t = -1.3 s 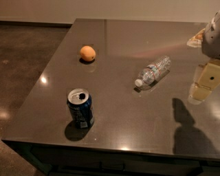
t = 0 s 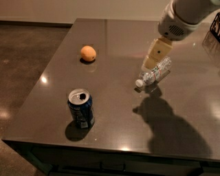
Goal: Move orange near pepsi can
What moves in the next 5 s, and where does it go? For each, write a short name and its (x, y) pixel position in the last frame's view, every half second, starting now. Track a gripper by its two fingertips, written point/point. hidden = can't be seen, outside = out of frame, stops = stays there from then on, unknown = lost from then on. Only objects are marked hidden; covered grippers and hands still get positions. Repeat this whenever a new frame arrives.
orange: (88, 54) (88, 54) (88, 54) (88, 54) (88, 54) (88, 54) (88, 54) (88, 54) (88, 54) (89, 51) (90, 49)
robot gripper: (145, 69)/(153, 43) (129, 60)/(142, 41) (116, 56)/(132, 40) (107, 56)/(125, 40) (100, 57)/(117, 41) (93, 58)/(111, 41) (90, 60)/(106, 43) (86, 62)/(101, 44) (82, 62)/(95, 46) (86, 59)/(93, 45) (89, 57)/(92, 44)

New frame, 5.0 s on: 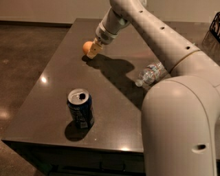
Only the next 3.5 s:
orange: (90, 49) (96, 54) (102, 59) (105, 66) (103, 76) (96, 87) (91, 94) (86, 99)
blue pepsi can: (81, 109) (81, 109) (81, 109) (81, 109) (81, 109) (81, 109) (80, 111) (78, 114)
robot gripper: (89, 57)/(92, 44) (97, 63)/(97, 48) (104, 69)/(103, 53) (110, 76)/(105, 59) (109, 85)/(101, 68) (103, 96)/(93, 79) (99, 103)/(87, 86) (94, 108)/(82, 91)

